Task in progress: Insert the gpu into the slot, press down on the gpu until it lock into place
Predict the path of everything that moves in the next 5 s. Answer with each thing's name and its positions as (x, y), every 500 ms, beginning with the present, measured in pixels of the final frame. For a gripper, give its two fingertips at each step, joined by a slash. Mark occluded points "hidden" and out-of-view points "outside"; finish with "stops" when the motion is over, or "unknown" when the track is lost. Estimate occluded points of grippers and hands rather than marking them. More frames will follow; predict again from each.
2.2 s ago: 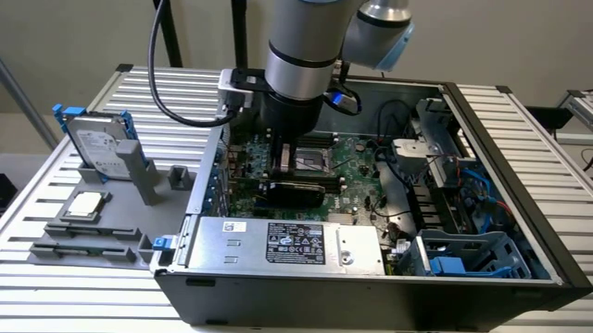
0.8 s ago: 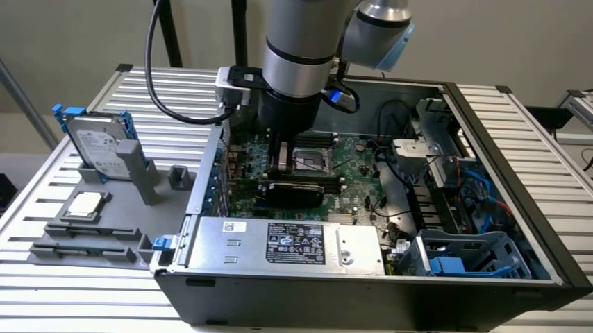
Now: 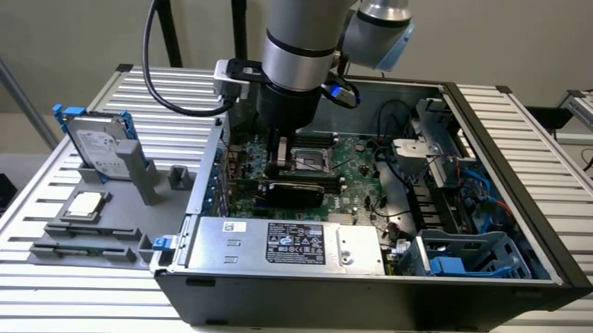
gripper: (270, 171)/(270, 171) (265, 172)/(265, 172) (260, 172)/(260, 172) (253, 172)/(253, 172) (247, 172)/(247, 172) (238, 171)/(238, 171) (233, 169)/(233, 169) stops

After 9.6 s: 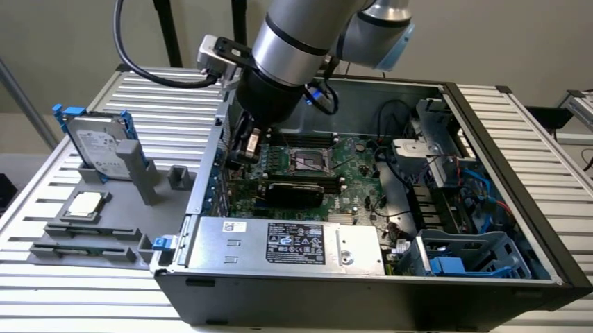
gripper: (233, 164)/(233, 164) (234, 163)/(234, 164) (232, 163)/(232, 163) (229, 163)/(229, 163) (229, 164)/(229, 165) (229, 164)/(229, 164) (231, 163)/(231, 163) (237, 164)/(237, 164) (249, 166)/(249, 166) (263, 168)/(263, 168) (274, 170)/(274, 170)

